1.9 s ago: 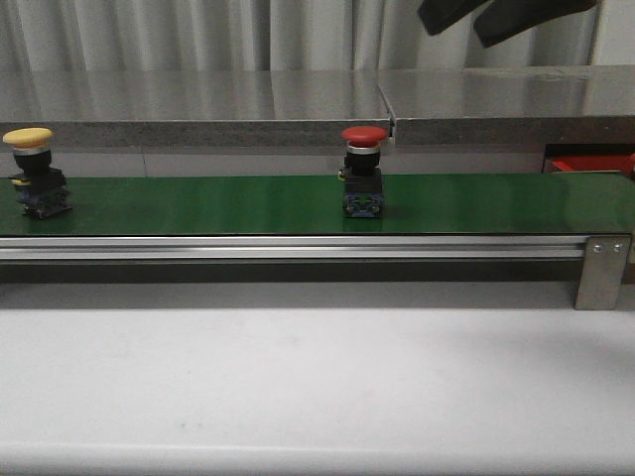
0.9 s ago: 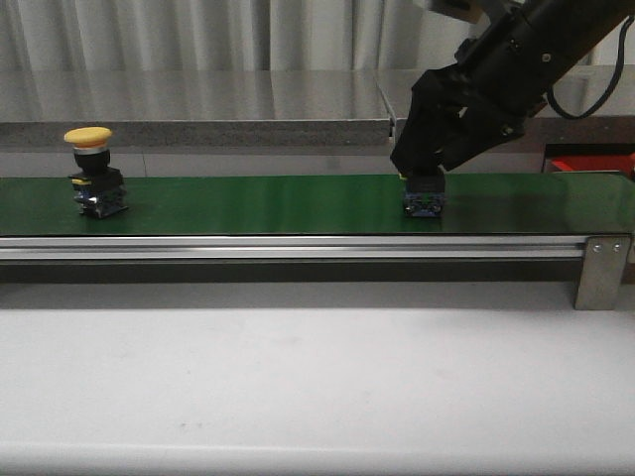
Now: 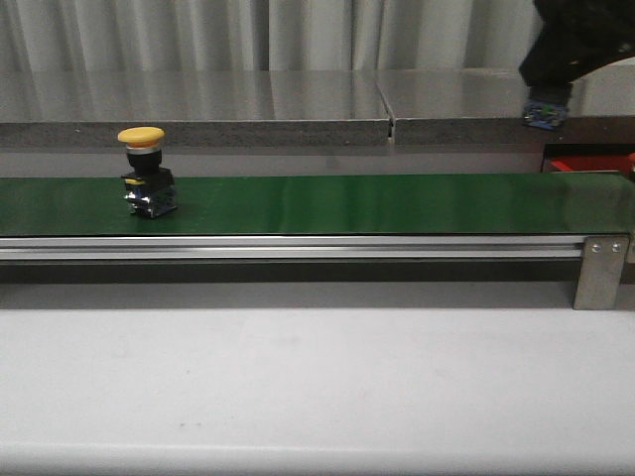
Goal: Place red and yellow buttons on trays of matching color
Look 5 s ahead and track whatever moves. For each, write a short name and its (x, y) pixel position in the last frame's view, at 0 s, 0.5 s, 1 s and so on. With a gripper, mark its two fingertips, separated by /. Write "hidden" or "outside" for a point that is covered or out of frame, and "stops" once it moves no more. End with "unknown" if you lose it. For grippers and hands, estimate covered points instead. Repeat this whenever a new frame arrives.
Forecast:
yellow push button: (147, 173) (176, 173) (205, 173) (234, 173) (263, 172) (294, 172) (322, 172) (350, 171) (381, 171) (412, 170) (442, 169)
robot's right gripper: (528, 68)/(554, 72) outside outside outside outside outside outside outside outside (605, 62)/outside (508, 76)/(556, 86)

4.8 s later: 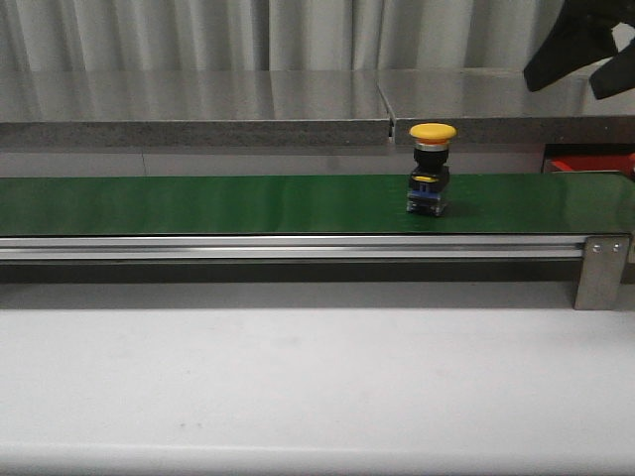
yellow push button: (431, 170) (459, 168) (487, 167) (504, 141) (583, 103) hidden hidden hidden hidden hidden hidden
robot's right gripper: (540, 69)/(590, 83) (479, 120)/(521, 122) (473, 143)/(502, 143) (481, 124)/(508, 124) (560, 67)/(592, 71) outside outside outside outside outside outside

